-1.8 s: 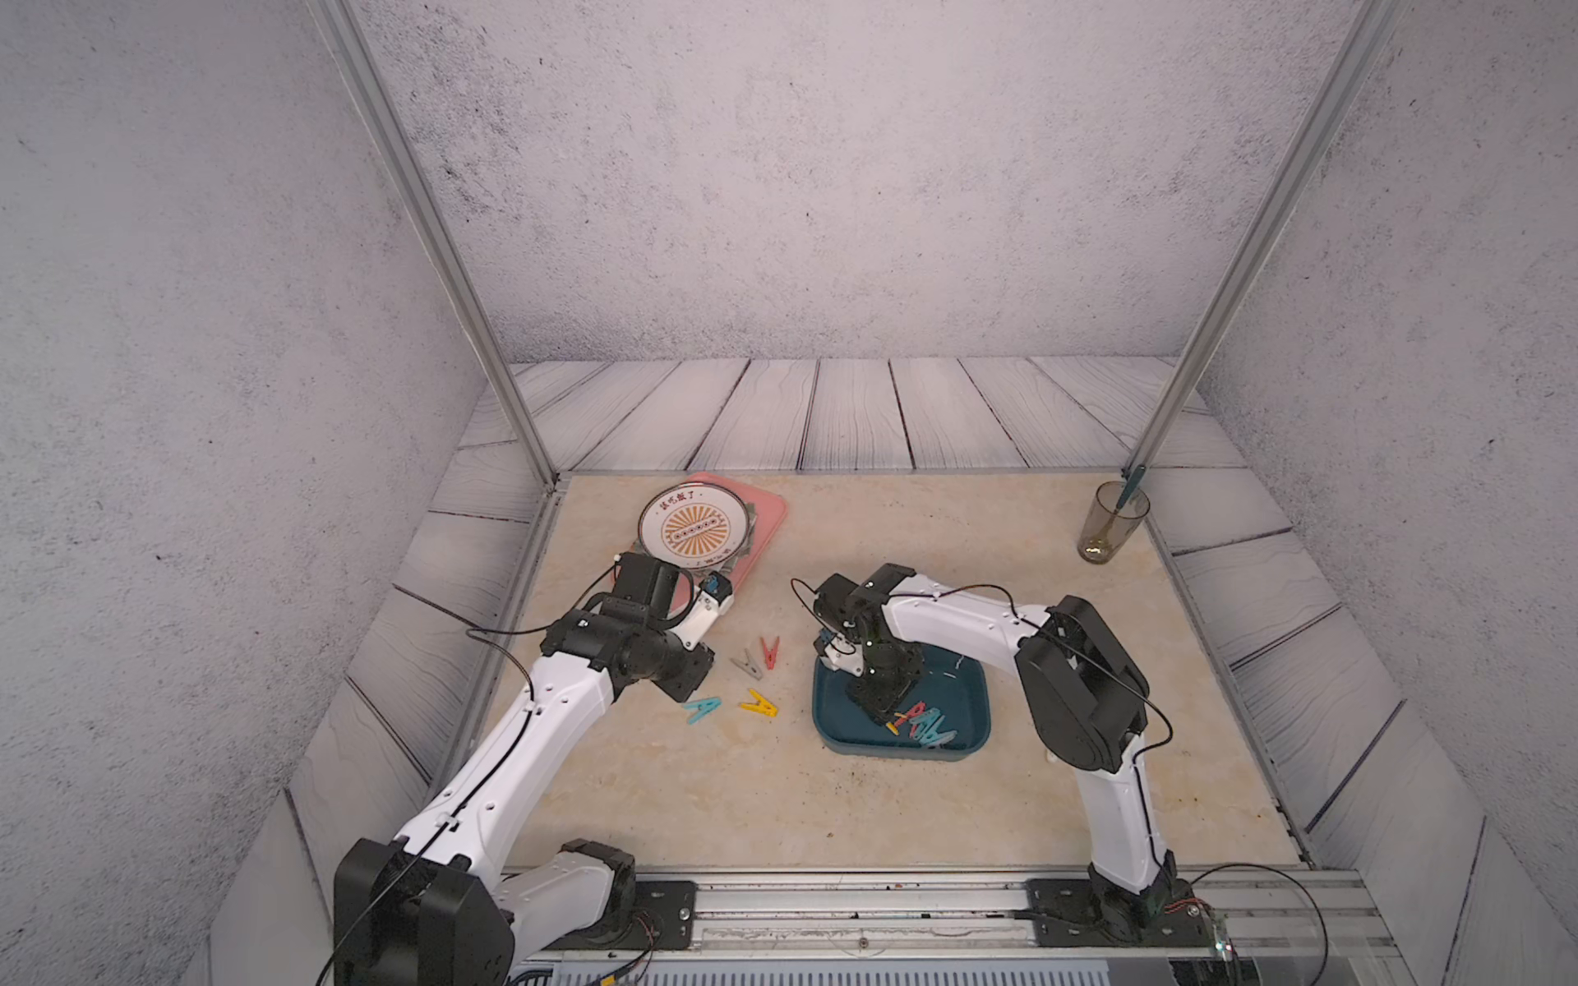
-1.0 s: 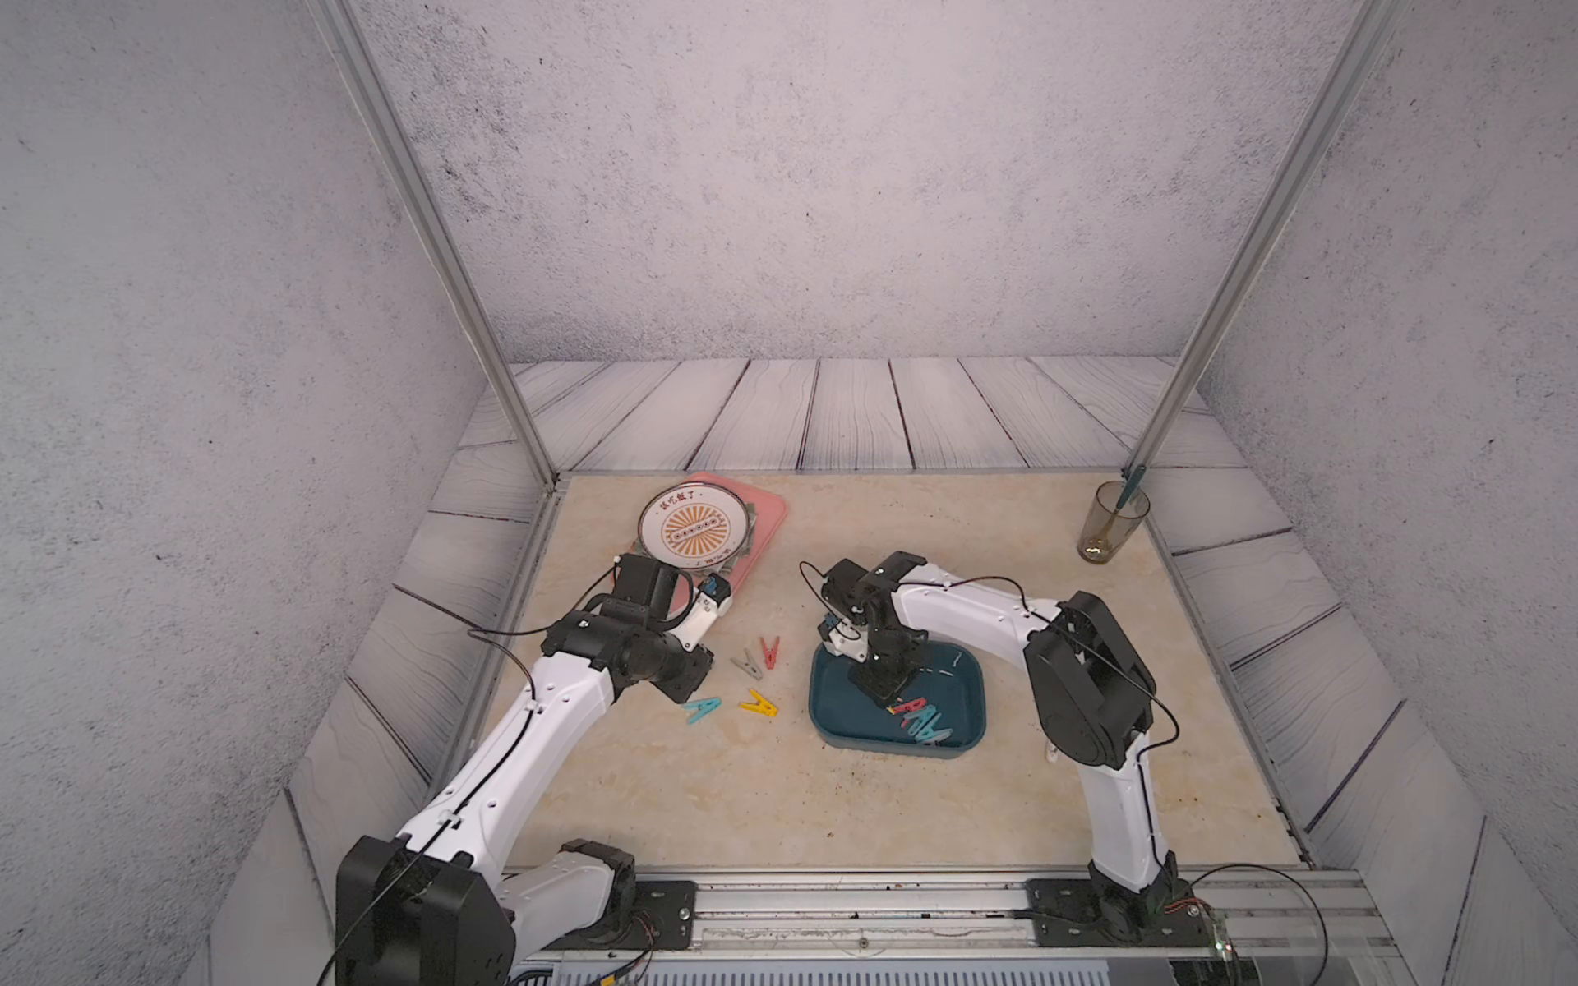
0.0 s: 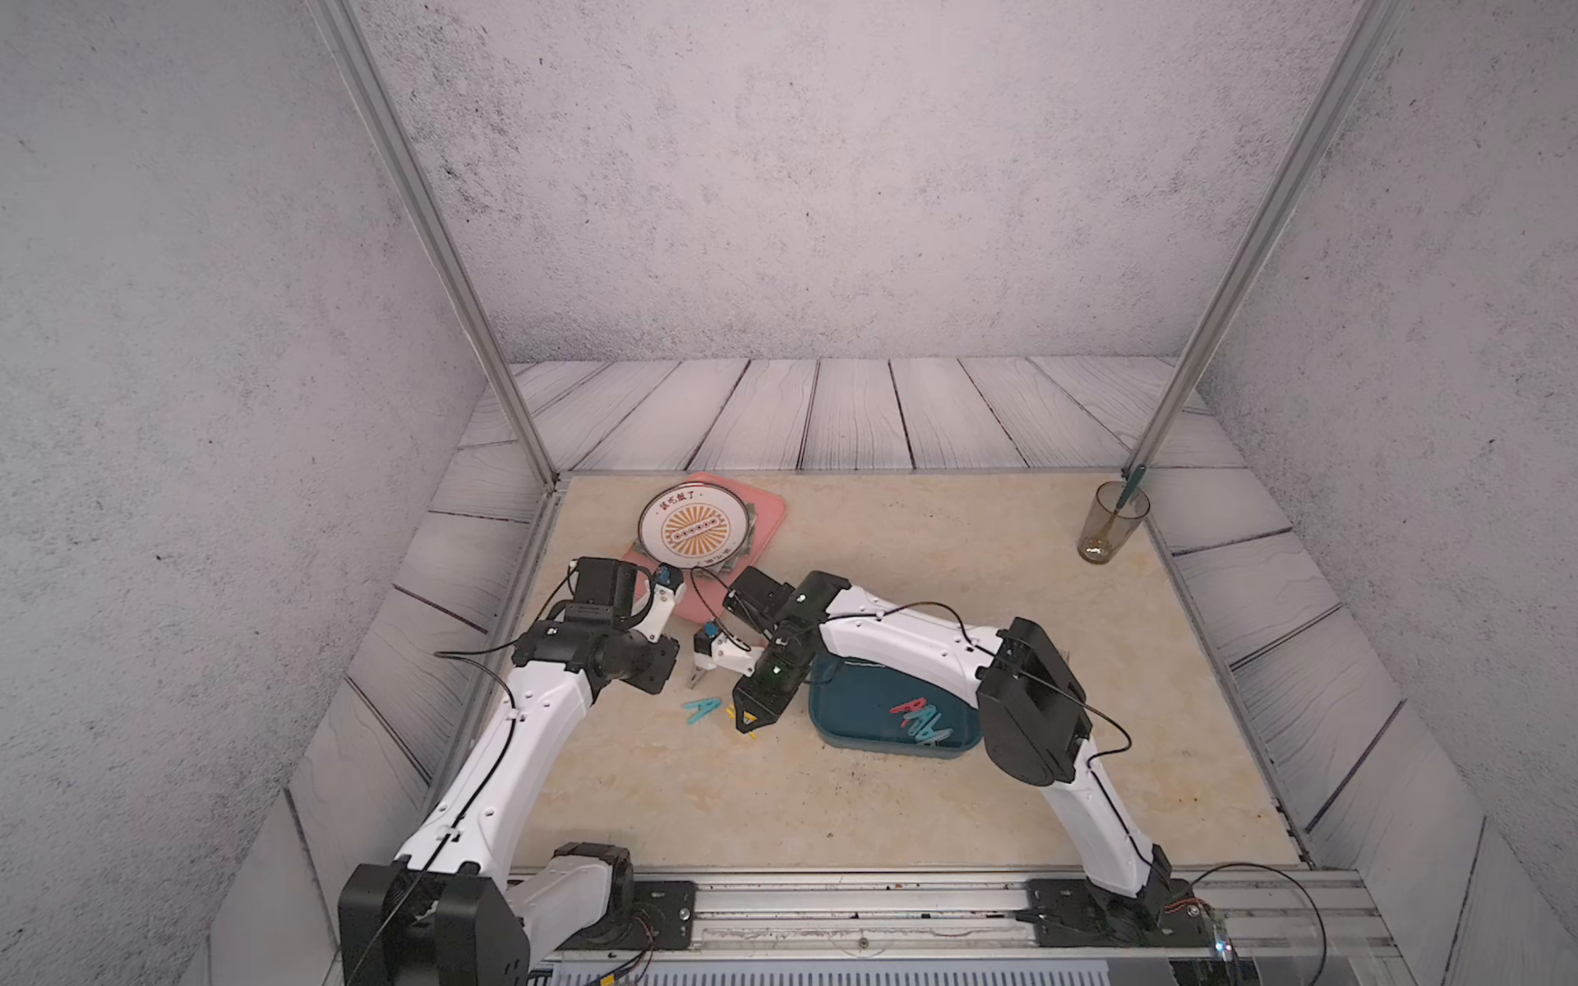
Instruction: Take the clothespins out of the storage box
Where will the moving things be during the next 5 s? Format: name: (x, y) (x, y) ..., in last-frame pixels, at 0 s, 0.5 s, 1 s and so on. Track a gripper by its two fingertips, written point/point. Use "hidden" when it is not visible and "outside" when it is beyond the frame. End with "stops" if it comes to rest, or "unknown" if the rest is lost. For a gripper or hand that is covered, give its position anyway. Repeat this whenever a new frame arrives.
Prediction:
robot's right gripper: (741, 728)/(748, 719) (744, 736)/(754, 725) (747, 730)/(760, 714) (801, 686)/(819, 673) (897, 676)/(922, 671) (910, 701)/(940, 696) (904, 707)/(934, 701) (901, 703)/(923, 698) (898, 697)/(909, 695) (889, 696)/(915, 693) (888, 705)/(911, 692)

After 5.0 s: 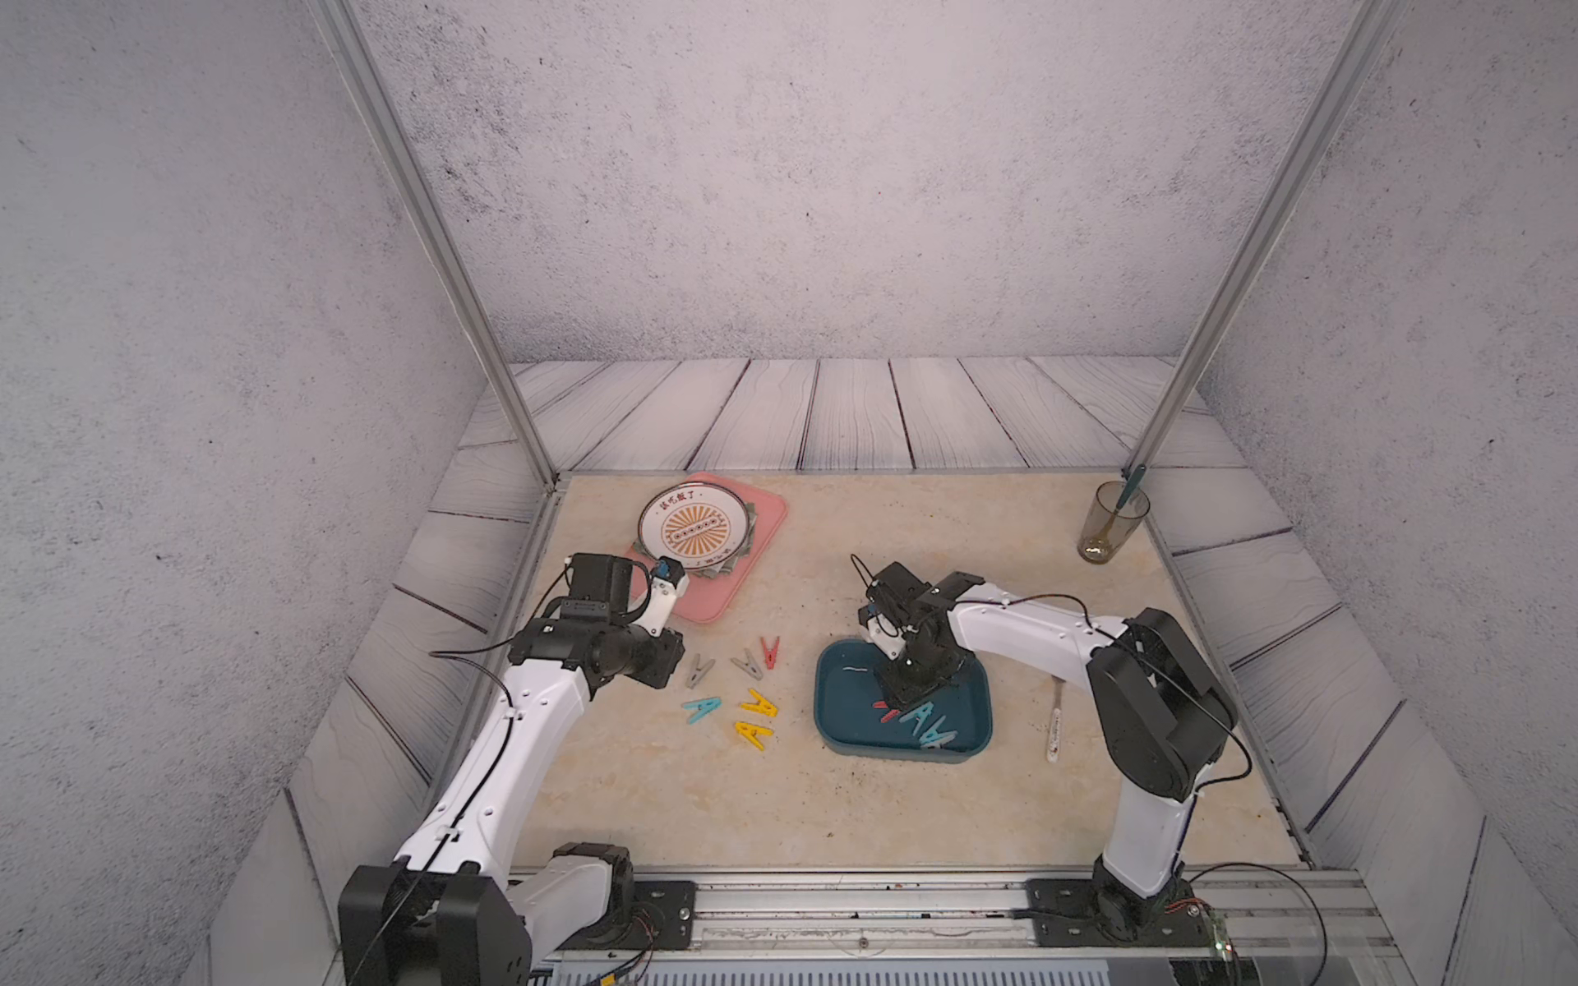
red clothespin: (890, 710) (892, 712) (893, 713) (893, 715) (848, 674) (824, 695) (806, 726) (787, 758) stops
robot's right gripper: (889, 706)/(910, 692) (881, 708)/(890, 687) (879, 712)/(884, 696) (881, 707)/(881, 706) (843, 659)/(843, 658) (765, 697)/(766, 696) (768, 751)/(770, 747) (772, 758)/(780, 744) (865, 671)/(883, 665) (922, 675)/(942, 683) (919, 699)/(937, 709)

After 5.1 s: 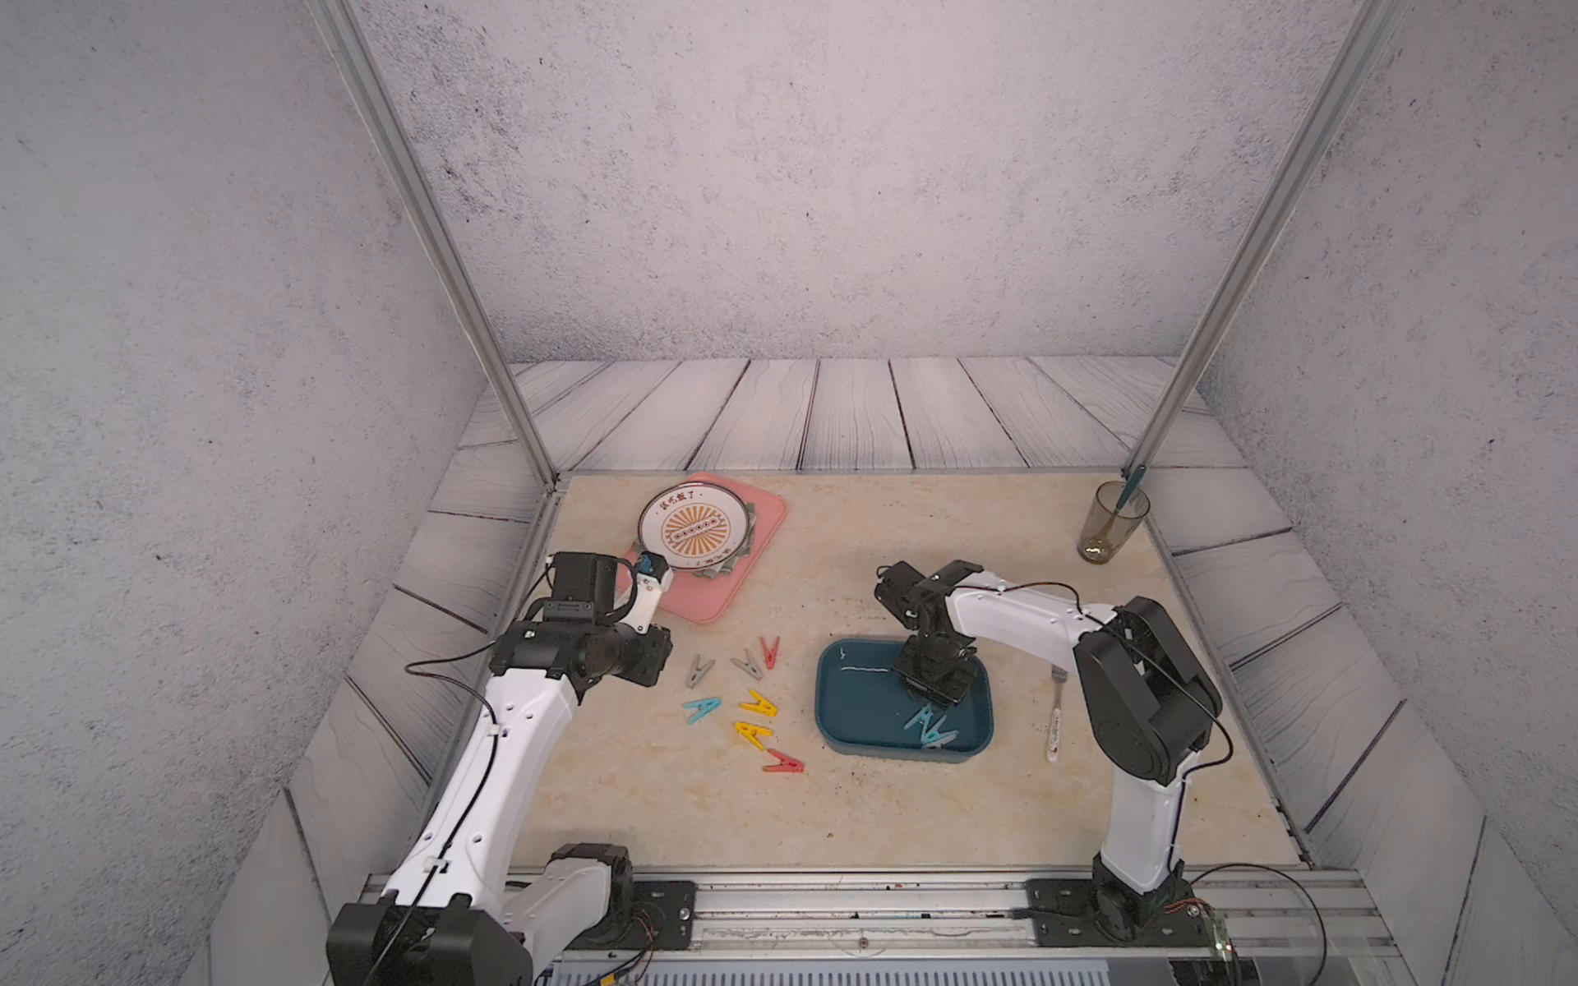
teal clothespin: (922, 717) (920, 720) (908, 712) (900, 707) (900, 707) (900, 708) (899, 709) (898, 707) (896, 702) (832, 704) (753, 742)
robot's left gripper: (647, 642)/(669, 650) (647, 642)/(669, 649) (647, 642)/(669, 649) (647, 641)/(669, 649) (645, 641)/(668, 648) (645, 640)/(667, 648) (645, 640)/(667, 648) (644, 640)/(666, 648) (641, 640)/(664, 648) (635, 639)/(658, 646) (613, 646)/(636, 650)
robot's right gripper: (918, 700)/(936, 710) (922, 704)/(941, 715) (931, 702)/(937, 706) (914, 660)/(921, 662) (903, 682)/(920, 675) (894, 690)/(908, 675) (894, 701)/(903, 689) (884, 693)/(889, 687) (888, 688)/(888, 687) (823, 668)/(823, 667) (720, 731)/(720, 731)

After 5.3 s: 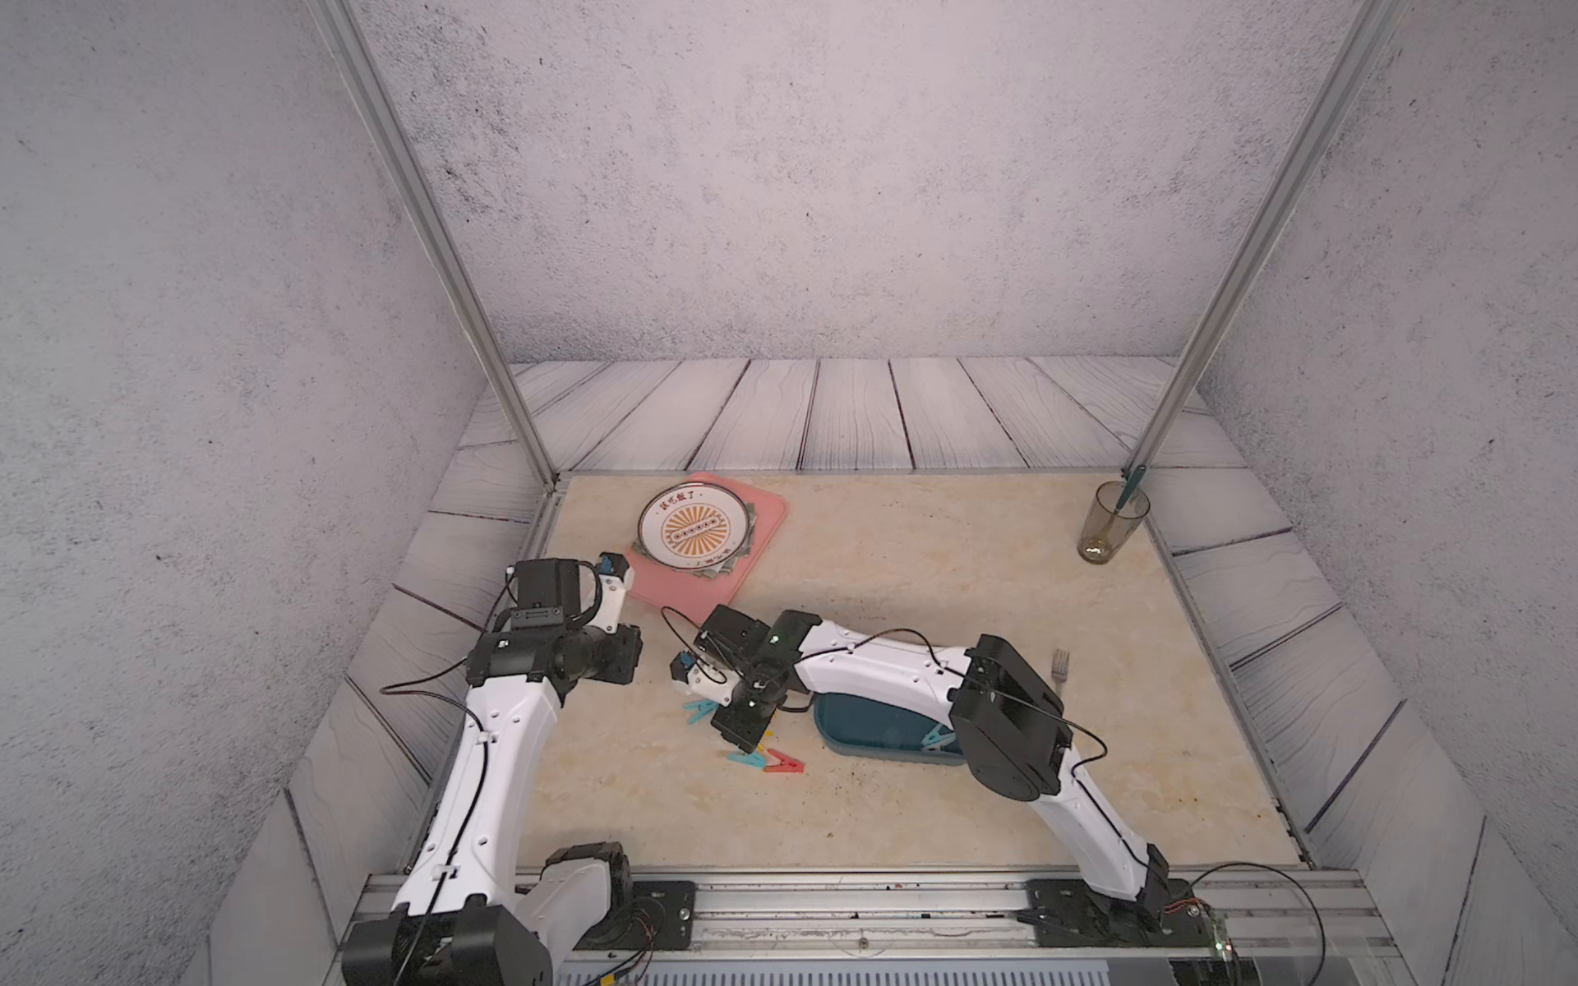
teal clothespin: (939, 735) (939, 735) (939, 735) (939, 735) (932, 757) (932, 757) (932, 757) (932, 757) (927, 759) (904, 732) (836, 643)
grey clothespin: (939, 742) (939, 742) (939, 742) (939, 742) (932, 767) (932, 767) (932, 767) (932, 767) (928, 774) stops
robot's left gripper: (616, 644)/(640, 648) (629, 609)/(652, 613) (679, 618)/(700, 626) (681, 625)/(702, 634) (681, 637)/(702, 645) (678, 641)/(699, 650) (680, 648)/(700, 656) (678, 657)/(698, 666) (674, 666)/(694, 675) (667, 667)/(688, 676) (660, 668)/(681, 678)
robot's right gripper: (726, 740)/(726, 739) (739, 729)/(748, 716) (867, 668)/(883, 659) (939, 703)/(962, 701) (933, 727)/(956, 728) (939, 720)/(962, 722) (949, 722)/(972, 732) (930, 736)/(951, 748) (928, 744)/(942, 751) (926, 718)/(927, 718) (839, 617)/(840, 617)

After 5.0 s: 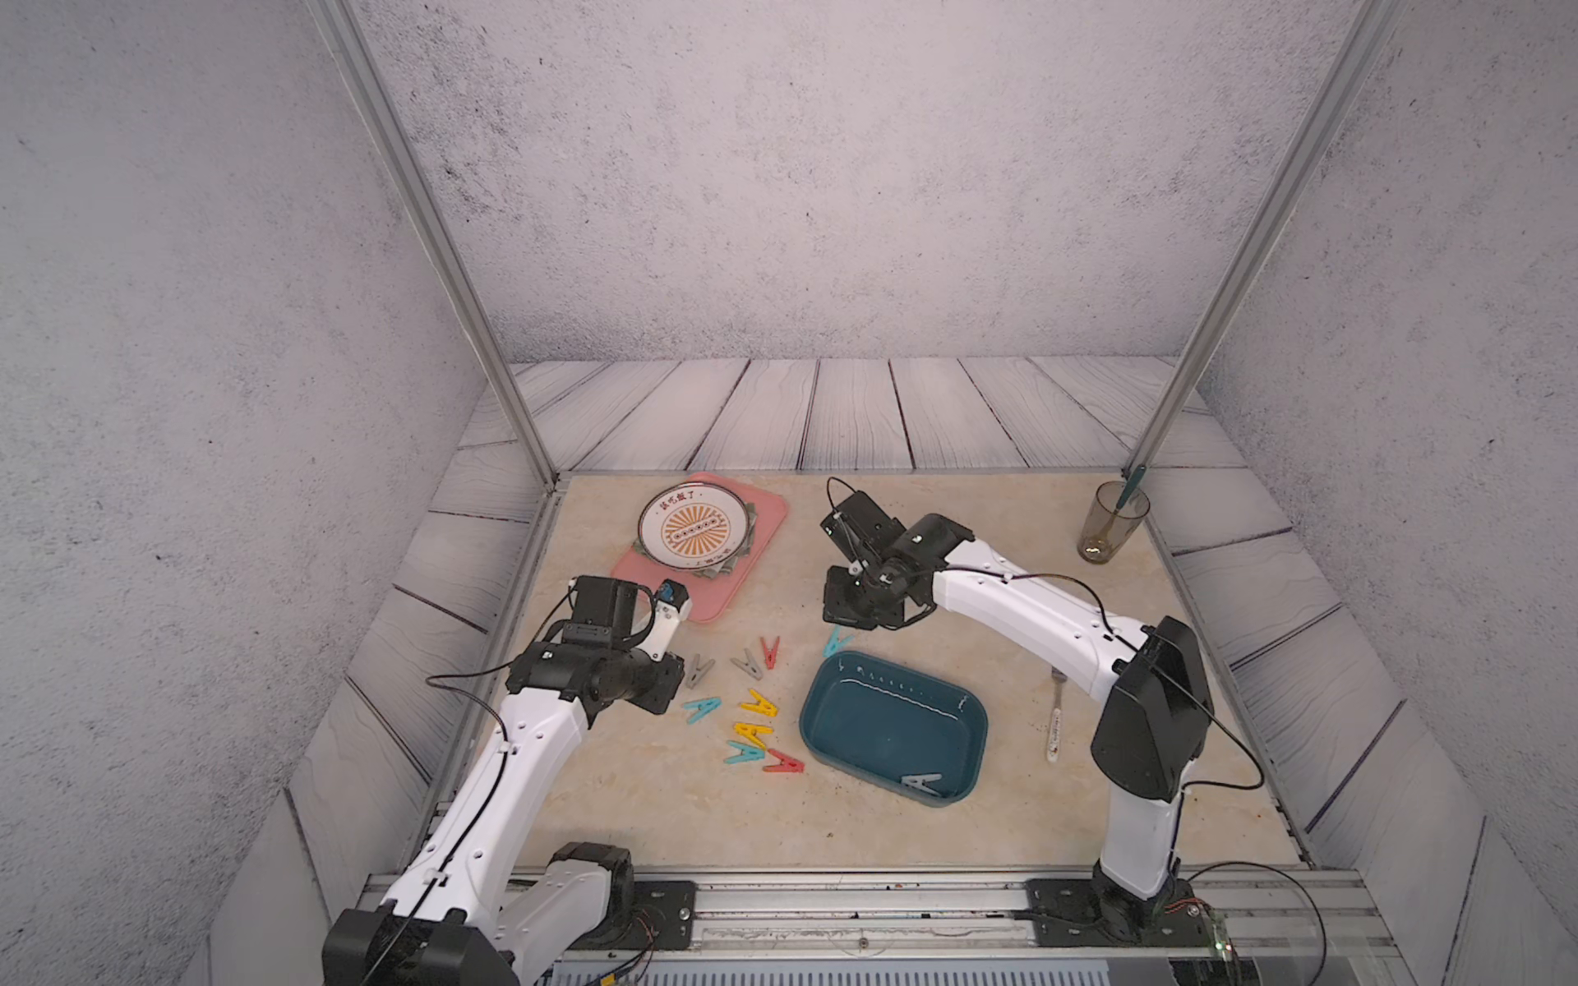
robot's left gripper: (660, 668)/(681, 678) (664, 667)/(685, 677) (665, 658)/(688, 669) (655, 649)/(682, 662) (637, 633)/(677, 648) (627, 621)/(677, 636) (625, 618)/(686, 636) (647, 619)/(703, 643) (653, 625)/(707, 653) (642, 619)/(699, 644) (651, 625)/(706, 657)
robot's right gripper: (839, 617)/(840, 617) (805, 614)/(806, 614) (814, 616)/(825, 615) (879, 595)/(900, 595) (973, 576)/(1008, 577) (1017, 570)/(1066, 575) (1022, 572)/(1073, 578) (1011, 603)/(1056, 604) (1015, 629)/(1070, 630) (1033, 637)/(1093, 640) (989, 642)/(1019, 628)

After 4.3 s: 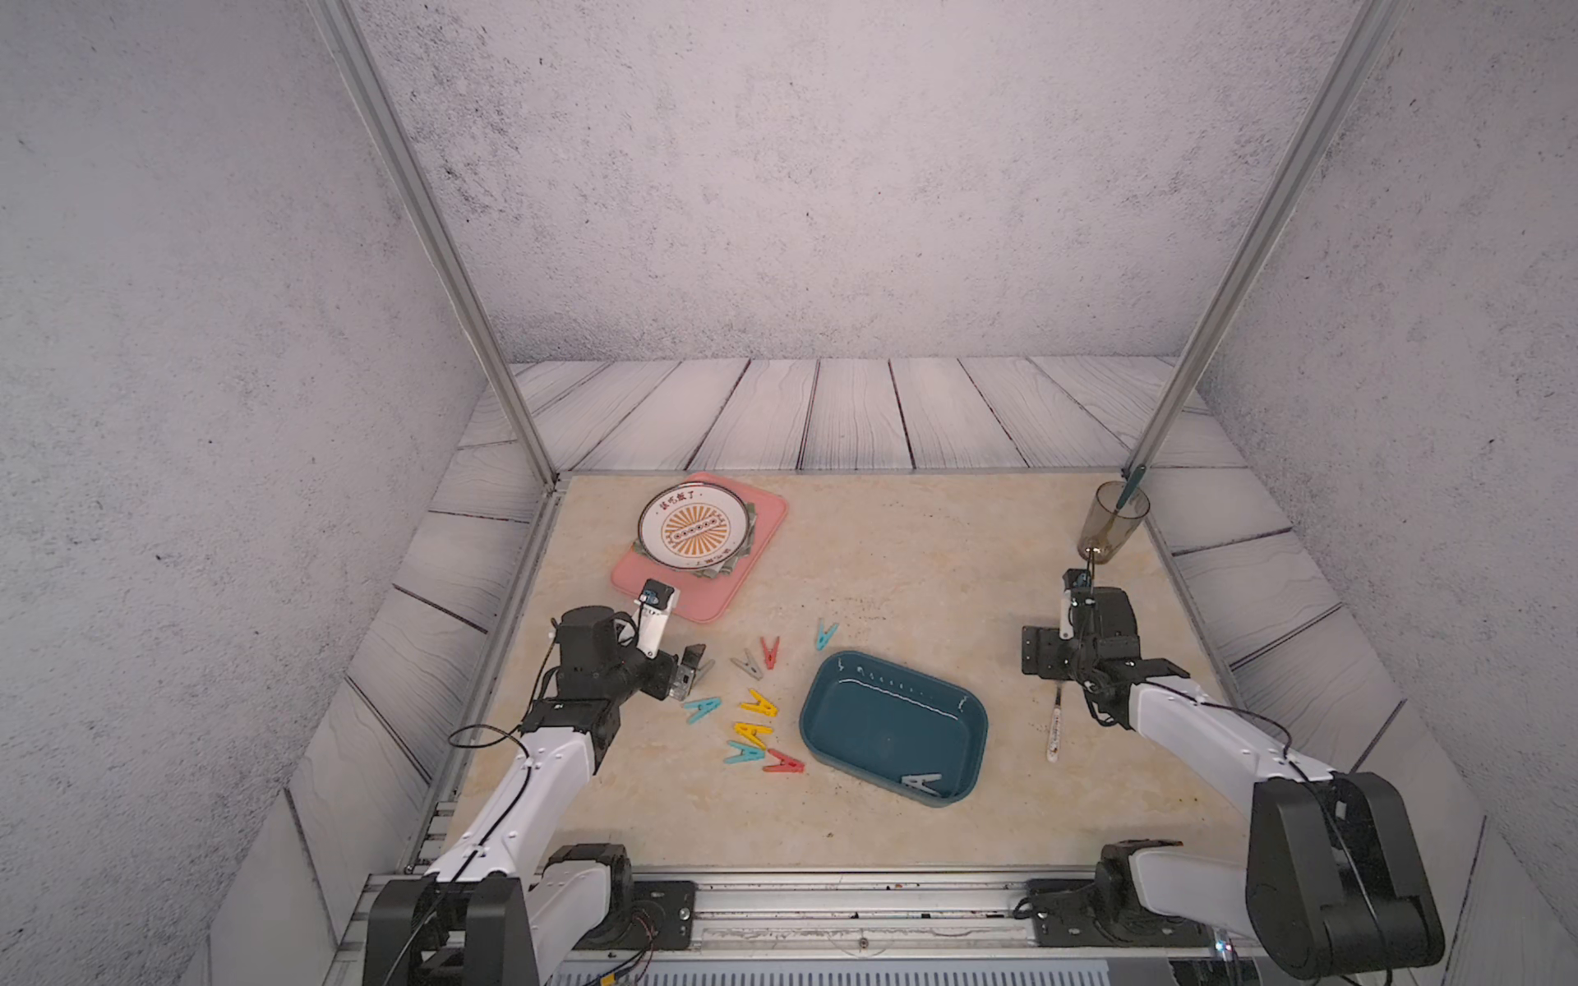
grey clothespin: (922, 784) (922, 784) (922, 784) (923, 783) (924, 782) (925, 781) (900, 715) (875, 649) (860, 611) stops
robot's right gripper: (1030, 641)/(1090, 645) (1022, 627)/(1066, 624) (937, 720)/(953, 693) (916, 772)/(922, 748) (916, 790)/(922, 764) (920, 777)/(922, 769) (897, 706)/(901, 699) (858, 595)/(864, 591) (851, 601)/(857, 598) (847, 609)/(864, 602) (926, 569)/(958, 564)

